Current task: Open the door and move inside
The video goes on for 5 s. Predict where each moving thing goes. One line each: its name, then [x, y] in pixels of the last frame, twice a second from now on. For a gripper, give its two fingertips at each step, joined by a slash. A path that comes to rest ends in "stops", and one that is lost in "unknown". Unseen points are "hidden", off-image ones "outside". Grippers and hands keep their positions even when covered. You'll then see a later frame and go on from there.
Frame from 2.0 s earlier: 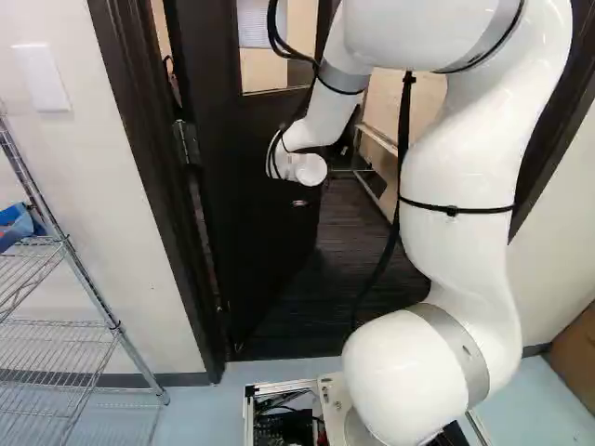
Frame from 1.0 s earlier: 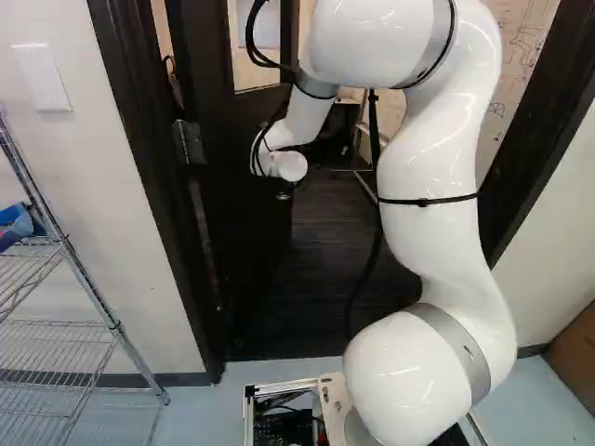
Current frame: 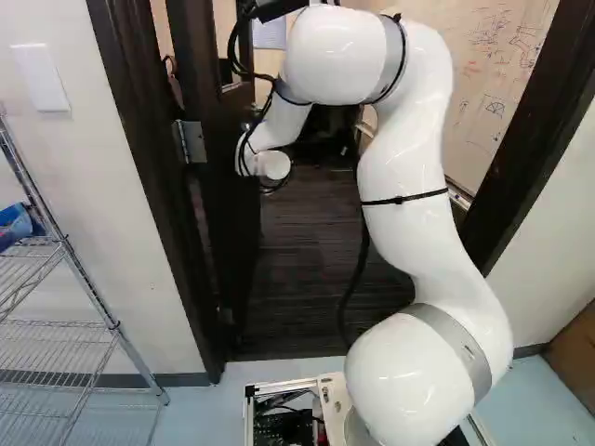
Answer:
dark brown door with window: [218, 151] [211, 152] [205, 154] stops
robot's right gripper: [240, 158]/[271, 159] [231, 158]/[262, 157] [225, 158]/[256, 157] [227, 158]/[258, 157] [238, 159]/[269, 158] [246, 162]/[277, 162] [252, 167]/[285, 165] [260, 172]/[293, 168] [268, 177]/[302, 171] [280, 180]/[315, 175] [295, 183]/[330, 178]

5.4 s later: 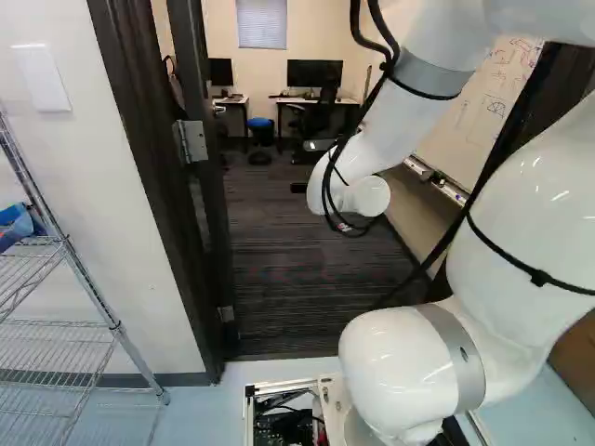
dark brown door with window: [203, 156] [203, 156] [203, 156] [203, 156] [203, 156] [202, 158] [200, 160] [189, 164] [178, 168] [161, 176] [139, 186]
robot's right gripper: [296, 184]/[332, 179] [299, 188]/[336, 184] [304, 196]/[343, 193] [307, 201]/[347, 199] stops

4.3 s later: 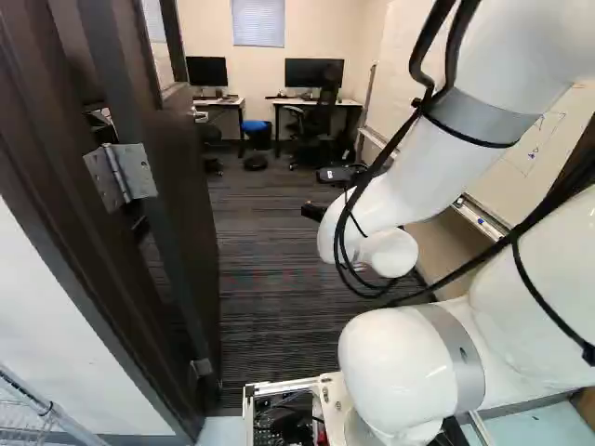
dark brown door with window: [170, 172] [148, 182] [127, 194] [108, 212] [98, 227] [92, 237] [85, 246] [76, 258] [67, 277] [68, 277] [71, 273]

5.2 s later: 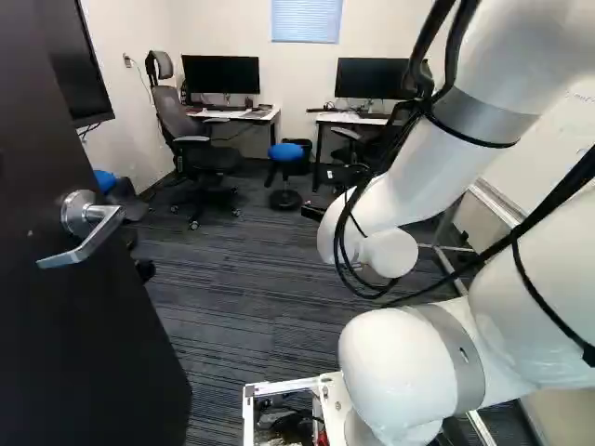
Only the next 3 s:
dark brown door with window: [73, 274] [64, 325] [52, 373] [36, 410] hidden hidden hidden

